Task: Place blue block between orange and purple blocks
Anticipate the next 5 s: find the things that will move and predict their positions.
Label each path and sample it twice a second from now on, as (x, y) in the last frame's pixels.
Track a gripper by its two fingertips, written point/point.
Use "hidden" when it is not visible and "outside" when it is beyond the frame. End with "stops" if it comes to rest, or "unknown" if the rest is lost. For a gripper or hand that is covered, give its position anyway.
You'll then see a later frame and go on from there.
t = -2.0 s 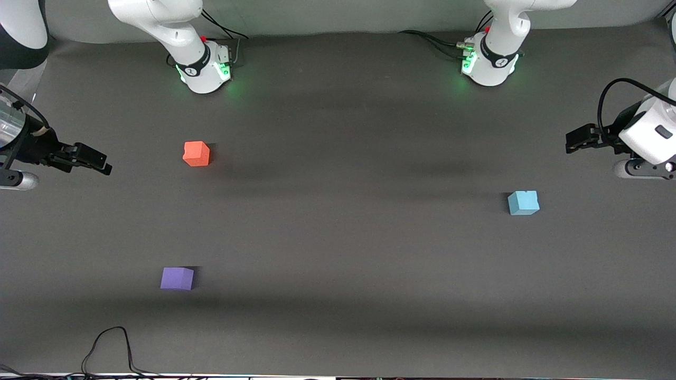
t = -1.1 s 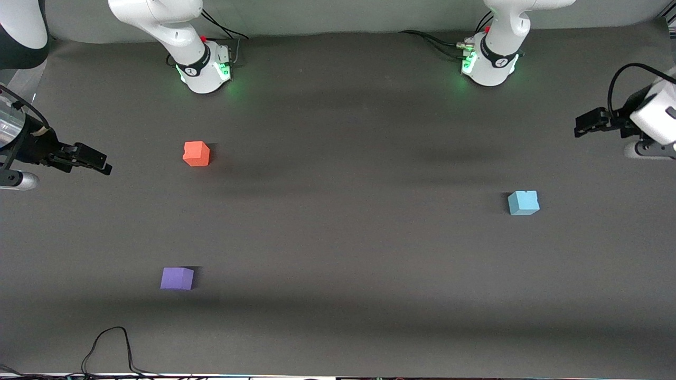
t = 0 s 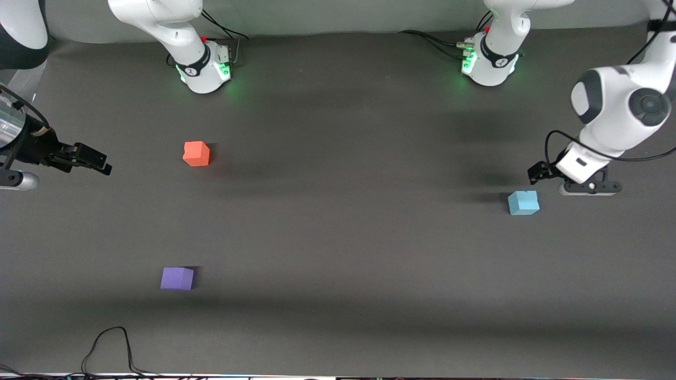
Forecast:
light blue block: (524, 203) (524, 203) (524, 203) (526, 201) (543, 192) (507, 179) (385, 164) (339, 175) (339, 185) stops
robot's left gripper: (533, 182)/(566, 181) (515, 198)/(543, 198) (511, 199)/(538, 199) (514, 202)/(532, 201) (537, 194)/(557, 193) (494, 174)/(516, 172) (369, 159)/(389, 156) (328, 172)/(345, 170) (328, 183)/(344, 181) (323, 188)/(350, 185) (342, 188)/(373, 183)
robot's right gripper: (73, 169)/(108, 171) (73, 169)/(109, 171) (73, 169)/(109, 171) (73, 169)/(109, 171) (75, 169)/(111, 171) (76, 169)/(112, 171) (76, 169)/(113, 171) (76, 169)/(113, 171) (77, 169)/(113, 171) (78, 169)/(114, 171) (109, 167)/(146, 166)

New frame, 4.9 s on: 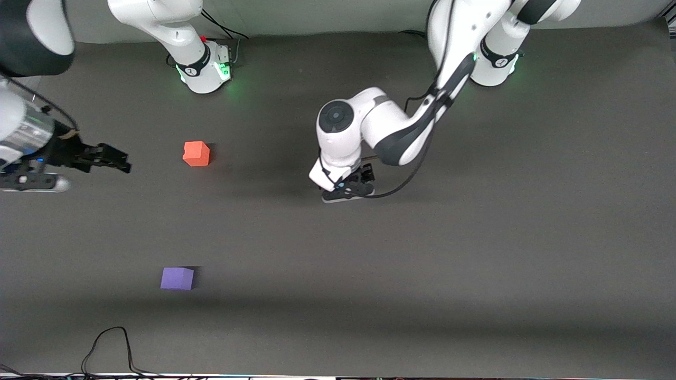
light blue block: (340, 188) (340, 188) (340, 188) (340, 188) (340, 188) (335, 190) (327, 193) (229, 201) (165, 206) (182, 206) (193, 210)
robot's left gripper: (332, 190)/(362, 185) (438, 200)/(474, 194) (556, 192)/(596, 192) (582, 162)/(626, 162) (585, 155)/(630, 155) (577, 148)/(622, 150) (576, 148)/(621, 150) (575, 149)/(619, 151) (571, 152)/(615, 154) stops
robot's right gripper: (93, 169)/(130, 169) (175, 164)/(212, 157) (300, 168)/(332, 157) (317, 188)/(346, 180) (324, 193)/(350, 186) (332, 189)/(350, 184) (316, 193)/(334, 190) (222, 196)/(243, 197) (155, 204)/(175, 203) (174, 204)/(191, 204) (187, 208)/(202, 206)

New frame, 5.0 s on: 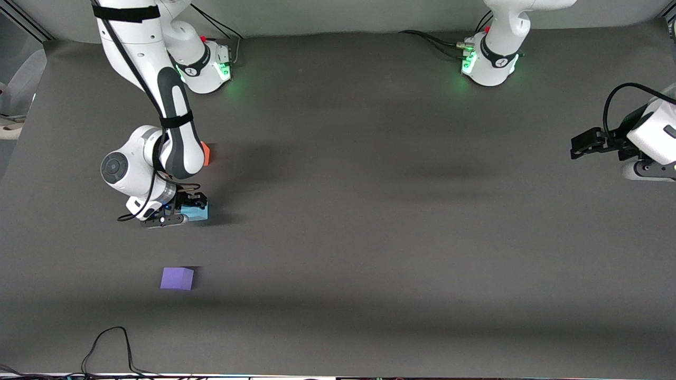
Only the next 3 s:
robot's right gripper: (186, 208)/(202, 206) (181, 209)/(206, 206) (165, 214)/(191, 211) (140, 213)/(170, 209) (117, 196)/(153, 193) (93, 161)/(130, 158) (88, 151)/(125, 148)

